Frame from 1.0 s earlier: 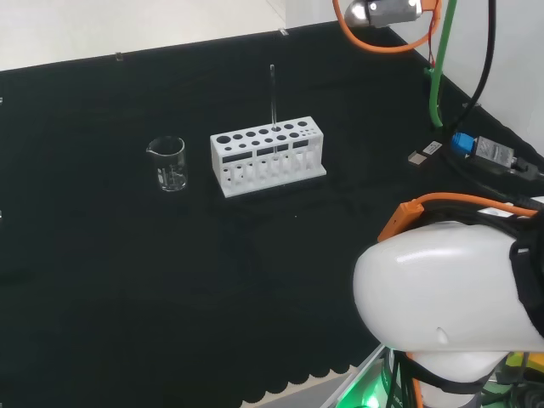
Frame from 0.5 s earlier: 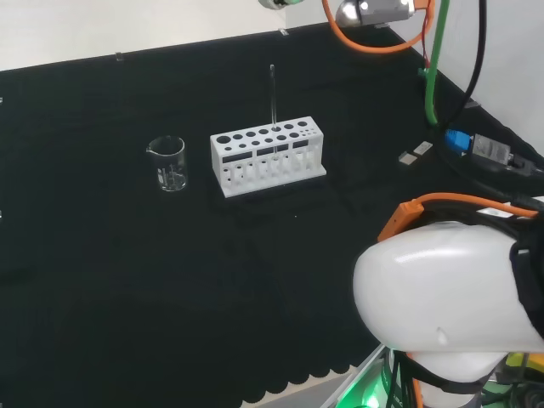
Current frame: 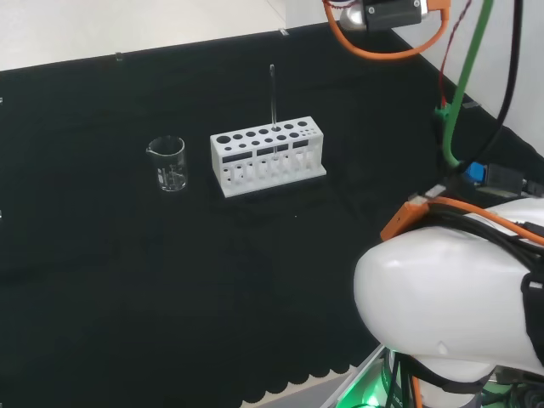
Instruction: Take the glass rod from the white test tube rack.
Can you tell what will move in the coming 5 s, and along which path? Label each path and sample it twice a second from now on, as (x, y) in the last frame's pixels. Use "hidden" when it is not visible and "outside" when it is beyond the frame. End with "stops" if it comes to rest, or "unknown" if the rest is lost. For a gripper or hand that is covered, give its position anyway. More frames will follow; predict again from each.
robot's hand: outside outside outside outside outside outside (258, 4) (261, 12) (267, 21) (268, 30) (267, 41)

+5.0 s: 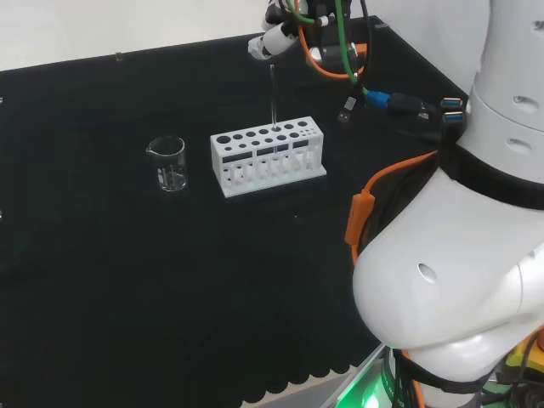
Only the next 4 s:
clear glass rod: (275, 117) (275, 117) (275, 117) (275, 117) (275, 117) (275, 117) (275, 114) (275, 105) (275, 96)
robot's hand: (267, 41) (257, 44) (257, 59) (259, 72) (274, 83) (273, 83) (272, 81) (273, 74) (267, 63)

